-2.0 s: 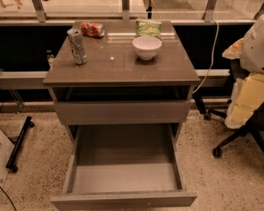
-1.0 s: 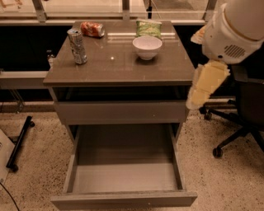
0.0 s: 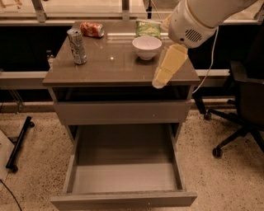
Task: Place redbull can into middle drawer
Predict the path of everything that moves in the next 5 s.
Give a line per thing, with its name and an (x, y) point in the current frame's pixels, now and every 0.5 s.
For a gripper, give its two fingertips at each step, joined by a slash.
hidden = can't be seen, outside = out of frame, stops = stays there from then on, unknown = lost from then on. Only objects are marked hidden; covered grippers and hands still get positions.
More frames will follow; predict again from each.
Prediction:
robot gripper with yellow fingers: (157, 85)/(161, 26) (142, 83)/(149, 27) (128, 80)/(136, 28) (112, 72)/(122, 26) (105, 70)/(116, 26) (95, 68)/(108, 28) (85, 67)/(99, 30) (79, 64)/(92, 31) (72, 60)/(83, 32) (69, 56)/(78, 33) (66, 51)/(72, 35)

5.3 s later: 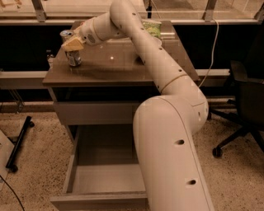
silver redbull can: (71, 48) (75, 48) (85, 47) (97, 54) (106, 74) (115, 98) (119, 109) (121, 113) (128, 124) (130, 131) (129, 138)
robot gripper with yellow fingers: (64, 48)/(68, 35) (68, 47)/(72, 35) (78, 47)/(83, 34) (90, 53)/(95, 40) (99, 75)/(104, 59) (108, 99)/(113, 83) (112, 110)/(116, 95) (114, 115)/(117, 99) (122, 128)/(124, 110) (124, 134)/(127, 117) (123, 141)/(125, 125)

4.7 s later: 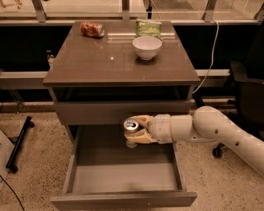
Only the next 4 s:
silver redbull can: (131, 133) (127, 140) (124, 148) (123, 155) (126, 162) (128, 165) (130, 167) (131, 168) (130, 170)
robot gripper with yellow fingers: (125, 136)/(127, 120) (122, 144)/(124, 128) (118, 151)/(121, 136) (117, 158)/(120, 144) (121, 164)/(124, 150) (123, 167)/(125, 153) (125, 169)/(127, 155) (126, 171)/(128, 156) (125, 173)/(127, 157)

